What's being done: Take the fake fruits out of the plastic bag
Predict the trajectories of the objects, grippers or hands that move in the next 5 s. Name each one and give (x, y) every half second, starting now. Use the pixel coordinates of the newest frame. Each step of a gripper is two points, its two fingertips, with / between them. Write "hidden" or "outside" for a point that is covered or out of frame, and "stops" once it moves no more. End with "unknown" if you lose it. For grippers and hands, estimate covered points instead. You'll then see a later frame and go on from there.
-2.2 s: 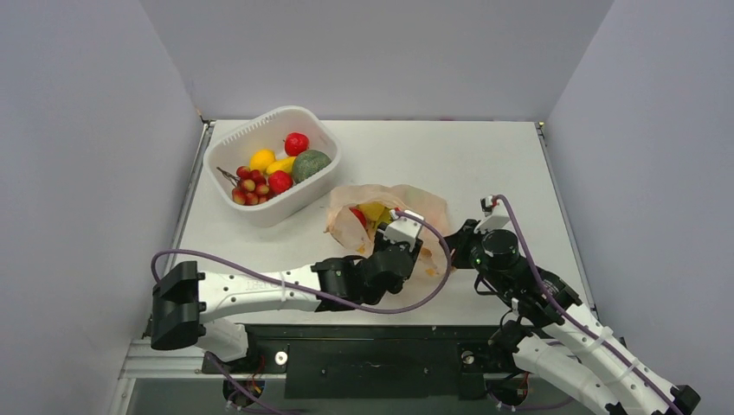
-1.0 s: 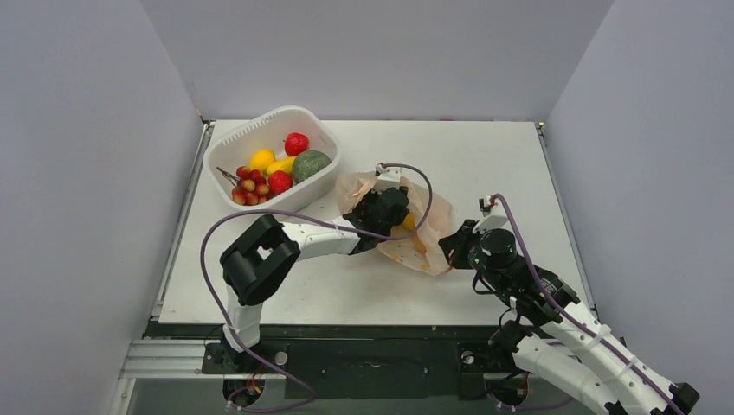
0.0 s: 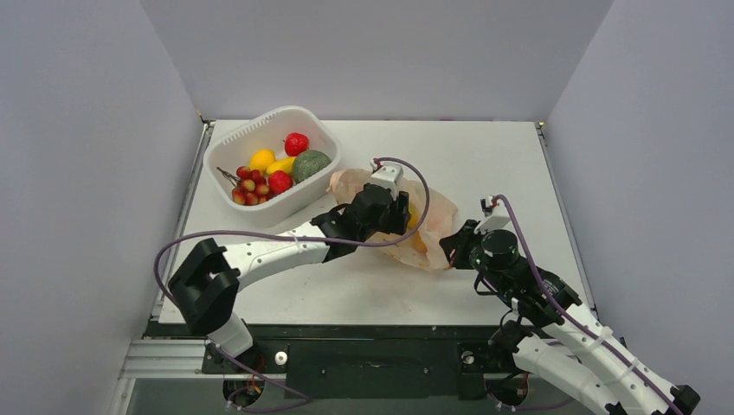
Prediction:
pale yellow pear: (405, 213) (400, 209) (317, 114) (292, 147) hidden (274, 148) stops
robot's left gripper: (390, 210)/(408, 215) (382, 213)/(399, 222) (301, 124)/(323, 127) (273, 148)/(281, 147) (278, 155)/(287, 152) (290, 179)/(310, 176) (368, 247)/(385, 262) (394, 229)/(409, 237) (386, 225)/(397, 231) (371, 210)/(397, 220) (377, 198)/(406, 210)

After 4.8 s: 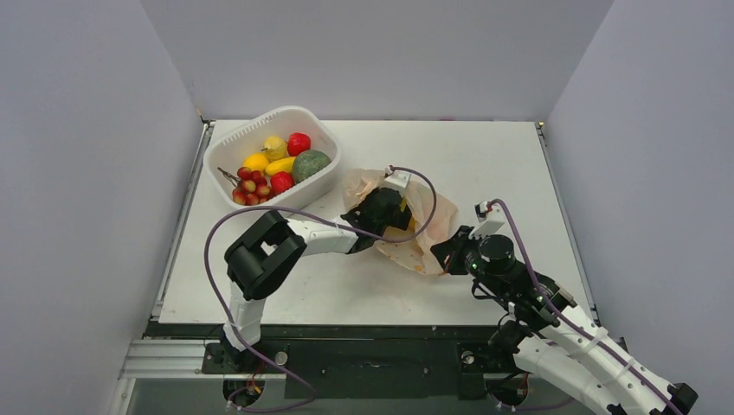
yellow-green starfruit: hidden hidden (396, 210) (391, 210) (347, 179) (284, 135) (273, 150) (271, 156) stops
robot's left gripper: (374, 199)/(404, 210) (378, 206)/(402, 217) (376, 207)/(394, 215) (376, 215)/(395, 223) (365, 202)/(382, 213) (265, 139)/(287, 138) (268, 161)/(285, 155) (271, 167)/(287, 162) (260, 167)/(288, 158) (330, 204)/(356, 210) (394, 247)/(423, 268)
robot's right gripper: (431, 248)/(433, 248) (431, 248)/(433, 248) (431, 247)/(434, 247) (434, 246)/(437, 246) (435, 246)/(437, 246) (433, 245)/(435, 245) (430, 242)/(432, 242) (430, 242)/(432, 242) (429, 243)/(432, 243) (440, 231)/(442, 231) (437, 239)/(439, 239)

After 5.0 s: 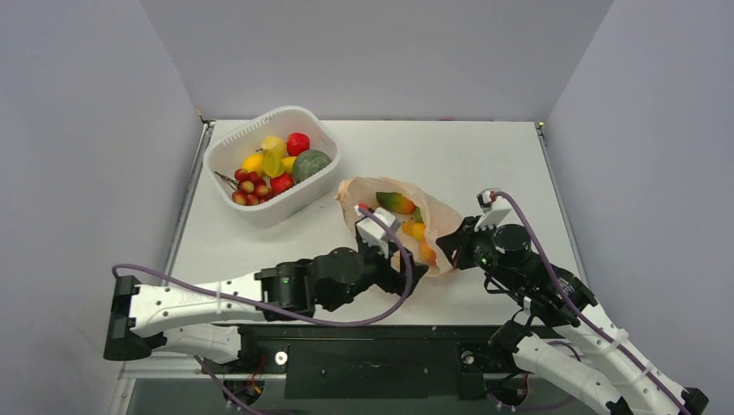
translucent peach plastic bag: (401, 224) (400, 230) (406, 243) (408, 249) (410, 250) (412, 250) (414, 249) (411, 246) (412, 245) (410, 241) (407, 238)
orange peach: (429, 252) hidden hidden hidden (428, 251) (434, 251) (441, 251) (433, 250) (427, 260) (405, 251) (326, 163)
red apple: (365, 216) (366, 217) (367, 224) (368, 232) (370, 233) hidden hidden hidden (375, 233) hidden (375, 232)
robot's left gripper: (399, 246)/(426, 264) (400, 241)/(416, 246) (420, 252)/(431, 255) (398, 263)/(414, 268) (403, 261)/(432, 271) (425, 257)/(456, 267) (427, 249)/(457, 259) (422, 249)/(445, 259) (419, 262)/(442, 276) (395, 254)/(415, 270) (316, 165)/(341, 174)
robot's right gripper: (437, 240)/(440, 240) (436, 253)/(438, 253) (447, 271)/(449, 271) (456, 265)/(458, 265) (451, 268)/(454, 268) (457, 274)/(459, 274) (458, 275)/(460, 275) (458, 274)/(461, 274) (458, 269)/(460, 269) (457, 255)/(459, 256) (451, 252)/(453, 253)

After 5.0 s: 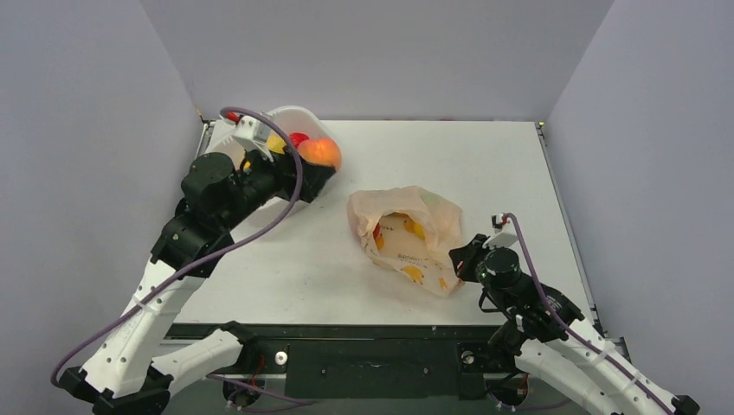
translucent peach plastic bag: (407, 237) (406, 235) (406, 234) (405, 232) (404, 228) (400, 230) (393, 235) (394, 234) (397, 233) (396, 230) (393, 227)
orange peach: (320, 156) (274, 162) (258, 182) (262, 199) stops
red apple: (375, 232) hidden hidden hidden (370, 224) (367, 221) (362, 218) (362, 218) hidden hidden hidden
robot's left gripper: (308, 160)/(334, 168) (256, 170)/(281, 162) (247, 186)/(276, 175) (249, 184)/(281, 173) (317, 250)/(343, 251) (377, 300)/(403, 320) (397, 255)/(414, 260) (391, 245)/(402, 248) (371, 228)/(391, 231) (346, 209)/(378, 217) (335, 209)/(367, 214)
robot's right gripper: (450, 252)/(452, 252) (441, 247)/(443, 247) (441, 248)/(443, 248) (438, 245)/(441, 245) (430, 236)/(433, 236) (414, 242)/(416, 242) (422, 272)/(424, 272) (424, 264)/(426, 264) (422, 261)/(424, 261) (420, 259)/(421, 259) (416, 259)/(418, 259)

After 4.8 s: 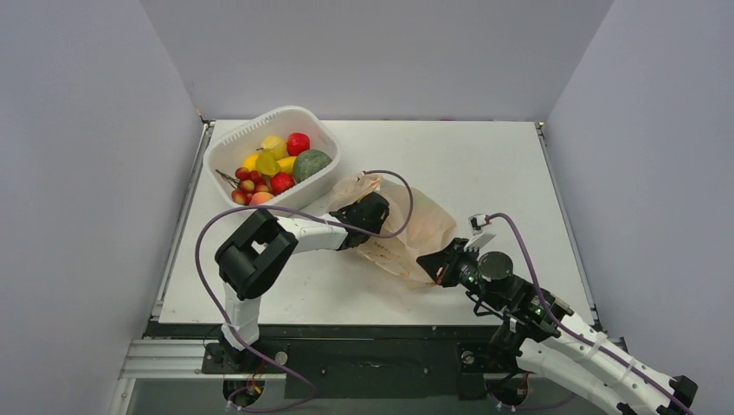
translucent peach plastic bag: (393, 228) (393, 224) (385, 227) (369, 235) (369, 240) (372, 246) (370, 252) (373, 254) (375, 252) stops
robot's left gripper: (337, 214)/(367, 221) (342, 202)/(367, 204) (347, 203)/(371, 206) (366, 235)/(385, 239) (360, 242)/(380, 245) (355, 251)/(383, 257) (350, 247)/(378, 254) (353, 245)/(374, 253) (352, 233)/(384, 247) (360, 242)/(382, 253) (374, 236)/(393, 244)
robot's right gripper: (417, 259)/(419, 259) (415, 258)/(417, 258) (416, 259)/(417, 259) (415, 257)/(417, 257) (423, 252)/(425, 252) (430, 257)/(432, 257) (424, 279)/(426, 279) (425, 280)/(427, 280) (425, 279)/(427, 279) (425, 278)/(428, 278) (436, 264)/(438, 264)

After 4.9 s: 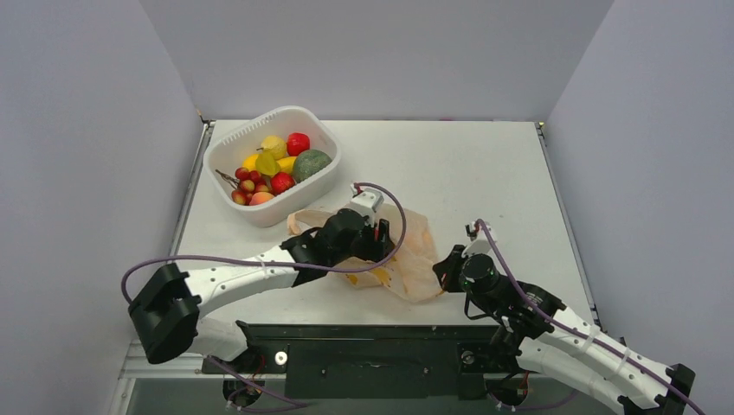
translucent peach plastic bag: (373, 251) (383, 242) (391, 243) (392, 243) (391, 242) (391, 243) (392, 246) (394, 250) (394, 256) stops
red apple: (378, 238) (353, 209) (299, 146) (286, 145) stops
robot's left gripper: (372, 237)/(392, 245) (372, 191)/(387, 199) (277, 119)/(299, 114) (276, 145)/(296, 142) (258, 146)/(289, 138) (326, 159)/(356, 172) (407, 256)/(421, 272) (401, 256)/(411, 264) (390, 264)/(402, 271) (381, 258)/(411, 272) (402, 239)/(430, 260)
robot's right gripper: (434, 267)/(436, 267) (454, 241)/(457, 242) (465, 241)/(467, 242) (465, 240)/(467, 241) (459, 242)/(462, 242) (458, 240)/(460, 240) (463, 242)/(465, 243) (463, 254)/(466, 254) (463, 266)/(465, 266) (463, 275)/(465, 275) (461, 263)/(463, 263)

